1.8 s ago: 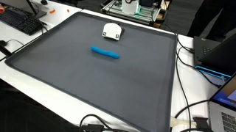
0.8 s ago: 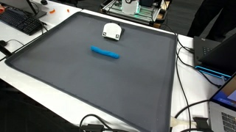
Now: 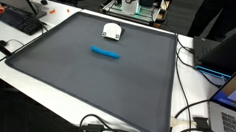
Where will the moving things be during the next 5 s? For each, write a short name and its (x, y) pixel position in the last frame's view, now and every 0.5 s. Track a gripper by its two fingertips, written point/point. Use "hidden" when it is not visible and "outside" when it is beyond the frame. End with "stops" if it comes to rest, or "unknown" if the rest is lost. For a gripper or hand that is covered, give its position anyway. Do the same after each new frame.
white dough scraper: (112, 31) (112, 31) (112, 31) (112, 31) (112, 31) (111, 31) (110, 32) (110, 25) (113, 17) (119, 11) (122, 11)
gripper: outside/(119, 4) (119, 10)/(121, 16) (118, 19)/(119, 25) (115, 24)/(114, 30) (114, 26)/(112, 32) (113, 29)/(112, 33) (113, 31)/(112, 32) (111, 26)/(111, 27) (115, 10)/(115, 10) (121, 3)/(122, 3) (125, 6)/(126, 6)

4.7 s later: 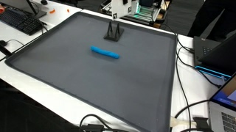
white dough scraper: (122, 7) (123, 14) (125, 22) (126, 29) (121, 40) (116, 48) (114, 51) (112, 53) stops
gripper: (124, 4)/(124, 4) (125, 7)/(126, 7) (126, 9)/(126, 9) (127, 25)/(128, 25) (122, 36)/(123, 36) (117, 43)/(118, 43) (114, 47)/(115, 47) (114, 49)/(114, 49) stops

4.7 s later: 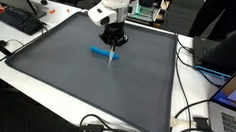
white dough scraper: (112, 54) (112, 53) (113, 52) (115, 50) (118, 50) (118, 49) (112, 47) (109, 48) (109, 49) stops
gripper: (112, 50)/(113, 50) (113, 49)/(114, 49) (114, 46)/(114, 46) (117, 45)/(117, 46) (119, 46)/(120, 46) (119, 44)/(120, 44) (113, 42)/(114, 42) (109, 42)/(110, 42) (109, 44)/(110, 44) stops

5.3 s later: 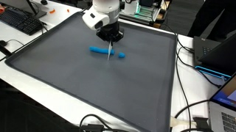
white dough scraper: (110, 50) (112, 50) (113, 50) (114, 49) (111, 47) (105, 46) (102, 46) (103, 47) (104, 48) stops
gripper: (111, 45)/(111, 45) (112, 45)/(112, 45) (115, 45)/(115, 45) (115, 44)/(116, 44) (112, 42)/(113, 42) (105, 41)/(105, 41) (103, 41)/(104, 41) (104, 42)/(105, 43) (105, 43)/(106, 43) (106, 44)/(106, 44) (107, 44)/(108, 44)

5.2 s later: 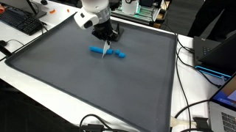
white dough scraper: (106, 48) (107, 48) (107, 47) (103, 46) (97, 45) (95, 45) (96, 46) (97, 47) (98, 47) (100, 47) (102, 44)
gripper: (108, 44)/(108, 44) (108, 44)/(109, 44) (108, 43)/(109, 43) (104, 41)/(104, 41) (98, 40)/(98, 40) (96, 41)/(97, 41) (97, 42)/(98, 42) (98, 43)/(99, 43) (100, 43)/(100, 43) (102, 43)/(102, 43) (104, 42)/(104, 42)

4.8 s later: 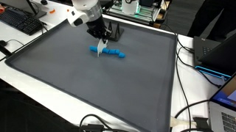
white dough scraper: (102, 47) (102, 40) (102, 34) (102, 29) (106, 29) (109, 29) (111, 29) (110, 31) stops
gripper: (104, 42)/(104, 42) (102, 38)/(103, 39) (103, 31)/(103, 31) (105, 26)/(106, 26) (110, 24)/(110, 25) (113, 26)/(113, 27) (114, 29)/(114, 29) (113, 30)/(113, 30) stops

